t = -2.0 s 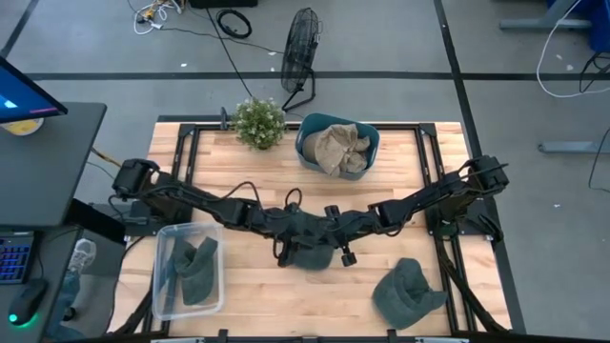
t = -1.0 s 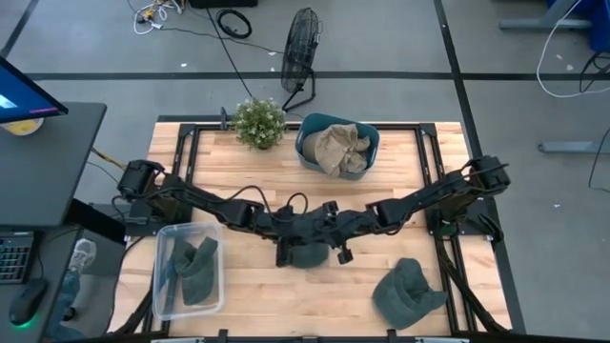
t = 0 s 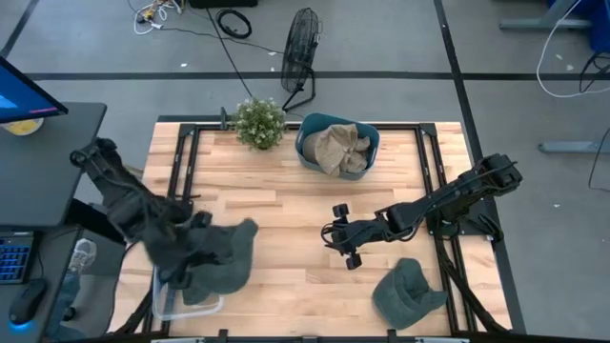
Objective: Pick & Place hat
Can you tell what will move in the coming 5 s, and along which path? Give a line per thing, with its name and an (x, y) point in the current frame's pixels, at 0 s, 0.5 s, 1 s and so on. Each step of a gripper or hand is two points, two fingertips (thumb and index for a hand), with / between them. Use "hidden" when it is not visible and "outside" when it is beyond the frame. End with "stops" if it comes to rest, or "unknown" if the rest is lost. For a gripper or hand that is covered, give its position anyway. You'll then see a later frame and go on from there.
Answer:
dark green cap: (224, 258) (206, 268) (203, 269) (205, 269) (206, 270) (205, 272) (201, 273) (197, 275) stops
robot's left gripper: (219, 263)/(219, 263) (199, 275)/(198, 275) (198, 264)/(199, 268) (192, 275)/(193, 283) (226, 241)/(227, 243) (246, 248)/(246, 248) (232, 257)/(232, 257) (210, 262)/(210, 262) (223, 261)/(223, 261) (199, 264)/(199, 264) (208, 270)/(208, 270)

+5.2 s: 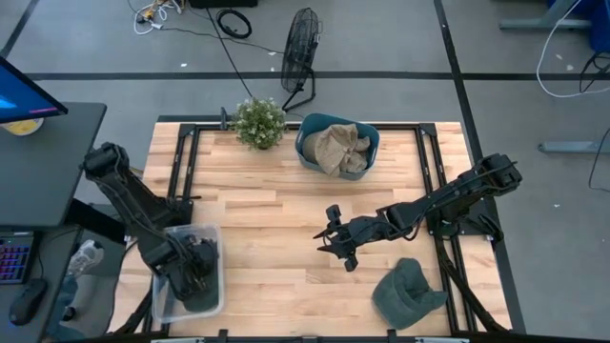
dark green cap: (407, 294) (407, 294) (407, 294) (407, 294) (406, 294) (393, 290) (351, 273) (316, 257) (319, 246) (307, 245) (268, 248)
robot's left gripper: (208, 271)/(208, 271) (230, 253)/(230, 253) (264, 217)/(265, 222) (284, 194)/(289, 204) (308, 213)/(310, 223) (316, 224)/(316, 235) (322, 246)/(318, 257) (325, 248)/(321, 258) (317, 245)/(315, 252) (301, 251)/(301, 251) (265, 252)/(265, 252)
robot's right gripper: (318, 249)/(314, 239) (317, 249)/(314, 239) (337, 259)/(334, 248) (386, 284)/(389, 274) (405, 305)/(411, 297) (399, 294)/(402, 288) (349, 273)/(348, 273) (327, 257)/(327, 257) (325, 250)/(325, 250) (326, 252)/(325, 247) (327, 253)/(326, 242)

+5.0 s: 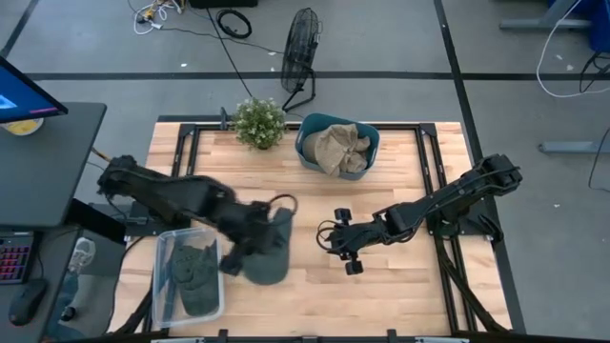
dark green cap: (268, 248) (200, 255) (190, 261) (193, 274) (203, 271) (203, 271) (202, 271) (198, 271) stops
robot's left gripper: (265, 252)/(265, 252) (199, 262)/(199, 262) (184, 271)/(184, 271) (196, 289)/(196, 289) (195, 275)/(198, 281) (192, 278)/(197, 289) (211, 270)/(211, 271) (203, 271)/(203, 271) (234, 227)/(234, 227) (234, 193)/(234, 194) (245, 190)/(245, 190)
robot's right gripper: (327, 253)/(326, 242) (329, 252)/(327, 242) (328, 252)/(326, 242) (328, 253)/(326, 242) (328, 253)/(326, 242) (328, 253)/(326, 242) (328, 252)/(326, 242) (328, 252)/(326, 242) (327, 248)/(325, 237) (361, 206)/(360, 194) (378, 194)/(378, 183)

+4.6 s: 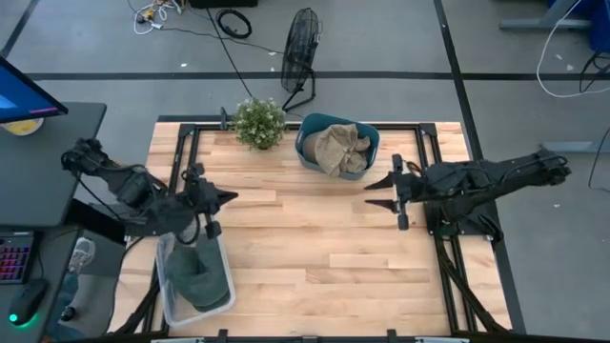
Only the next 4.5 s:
human hand: outside outside outside outside outside (0, 307)/(5, 296) (1, 298)/(15, 286) (2, 297)/(19, 285) stops
robot's right gripper: (365, 202)/(364, 190) (381, 195)/(380, 185) (388, 196)/(388, 186) (391, 205)/(389, 194) (384, 210)/(382, 200) (384, 216)/(382, 206) stops

